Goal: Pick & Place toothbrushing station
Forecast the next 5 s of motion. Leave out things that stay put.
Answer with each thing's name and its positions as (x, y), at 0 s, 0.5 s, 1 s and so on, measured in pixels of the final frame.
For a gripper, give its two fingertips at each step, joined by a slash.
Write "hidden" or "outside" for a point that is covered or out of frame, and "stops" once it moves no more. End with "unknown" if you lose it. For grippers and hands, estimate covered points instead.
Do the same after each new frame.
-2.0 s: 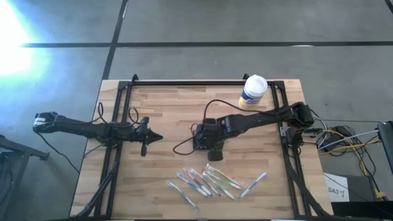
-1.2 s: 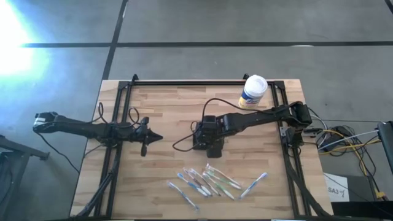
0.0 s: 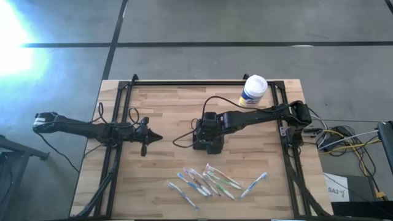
robot's left gripper: (162, 137)/(162, 138) (162, 137)/(162, 138) (162, 137)/(162, 138) (162, 137)/(162, 138) (162, 136)/(162, 137) (162, 134)/(162, 135) (164, 145)/(164, 146) (168, 170)/(168, 171) (176, 182)/(172, 190) (177, 184)/(173, 192) (176, 183)/(173, 187)
robot's right gripper: (204, 136)/(204, 136) (204, 136)/(204, 136) (205, 136)/(205, 135) (206, 127)/(206, 127) (247, 125)/(247, 125) (237, 138)/(237, 138) (233, 139)/(233, 139) (232, 138)/(232, 138) (232, 138)/(232, 138) (226, 140)/(226, 140) (219, 144)/(219, 144)

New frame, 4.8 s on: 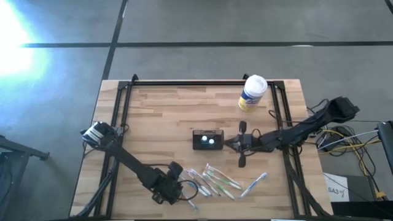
blue and white toothbrush: (184, 195) (184, 187) (185, 180) (193, 172) (193, 162) (192, 155) (194, 153) (196, 149) (200, 140) (213, 132) (223, 126)
robot's left gripper: (178, 182)/(173, 188) (175, 184)/(174, 184) (174, 171)/(174, 171) (177, 156)/(177, 156) (179, 148)/(179, 149) (180, 146)/(180, 146) (180, 146)/(180, 147) (180, 152)/(178, 154) (160, 156)/(161, 162) (163, 177)/(162, 178) (161, 172)/(161, 172)
robot's right gripper: (221, 143)/(221, 143) (219, 144)/(219, 144) (218, 154)/(218, 154) (210, 159)/(210, 159) (201, 154)/(201, 147) (190, 159)/(190, 152) (189, 155)/(189, 154) (190, 151)/(190, 150) (201, 142)/(201, 142) (218, 131)/(218, 130) (222, 126)/(222, 125)

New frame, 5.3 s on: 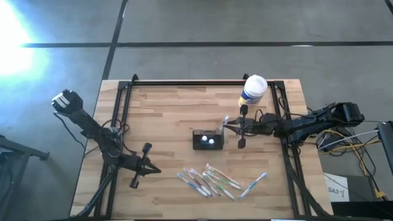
blue and white toothbrush: (223, 125) (222, 126) (220, 128) (218, 130) stops
robot's right gripper: (223, 125)/(223, 124) (222, 128)/(222, 127) (218, 130)/(218, 129) (216, 132)/(216, 131) (216, 134)/(216, 128) (225, 143)/(223, 136) (238, 162)/(239, 156) (242, 192)/(246, 189) (254, 191)/(260, 188) (262, 189)/(264, 187) (259, 171)/(259, 171)

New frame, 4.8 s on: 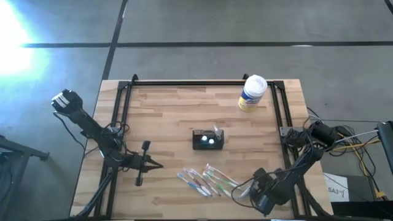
blue and white toothbrush: (253, 185) (251, 180) (250, 176) (252, 176) (251, 175) (239, 174) (227, 172) (214, 171) (209, 168) (204, 167) (203, 164)
robot's left gripper: (163, 167)/(163, 168) (163, 167)/(163, 168) (163, 167)/(163, 168) (163, 168)/(163, 169) (163, 168)/(163, 169) (163, 168)/(163, 169) (165, 168)/(165, 169) (190, 162)/(189, 167) (200, 158)/(199, 172) (204, 158)/(202, 172) (203, 163)/(203, 164)
robot's right gripper: (263, 182)/(263, 182) (249, 160)/(249, 160) (239, 159)/(239, 159) (235, 172)/(237, 169) (242, 172)/(247, 166) (244, 167)/(244, 166) (228, 162)/(228, 161) (210, 167)/(210, 166) (203, 165)/(203, 164) (198, 164)/(198, 163) (197, 164)/(197, 163)

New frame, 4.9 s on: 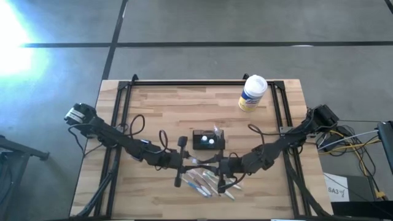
blue and white toothbrush: (204, 167) (199, 154) (194, 142) (189, 129) (197, 130) (197, 131) (198, 131) (196, 130) (195, 132) stops
robot's left gripper: (204, 161)/(203, 165) (201, 163)/(201, 165) (189, 142)/(189, 143) (193, 129)/(193, 130) (201, 128)/(201, 129) (200, 131)/(200, 132) (201, 129)/(201, 132) (199, 123)/(200, 134) (175, 125)/(173, 137) (159, 141)/(159, 141) (160, 140)/(160, 140)
robot's right gripper: (197, 164)/(197, 164) (201, 163)/(202, 156) (217, 158)/(217, 153) (227, 153)/(227, 153) stops

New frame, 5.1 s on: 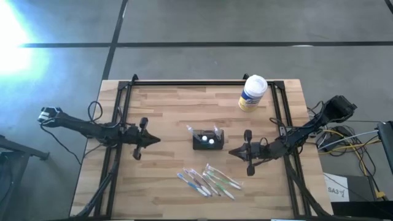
green and white toothbrush: (224, 180) (224, 180) (224, 180) (224, 180) (224, 180) (224, 180) (224, 179) (216, 175) (203, 171) (202, 162) (203, 161)
robot's left gripper: (160, 139)/(160, 140) (160, 139)/(160, 140) (161, 140)/(160, 141) (161, 140)/(160, 141) (161, 140)/(160, 141) (161, 140)/(160, 141) (161, 140)/(160, 141) (159, 143)/(159, 143) (171, 150)/(171, 152) (188, 155)/(185, 165) (198, 158)/(196, 167)
robot's right gripper: (228, 152)/(228, 152) (224, 156)/(224, 156) (224, 170)/(224, 170) (222, 184)/(222, 180) (223, 183)/(224, 178) (224, 182)/(225, 178) (225, 179)/(225, 179) (214, 174)/(214, 174) (199, 172)/(199, 171) (198, 160)/(198, 160) (198, 159)/(198, 158)

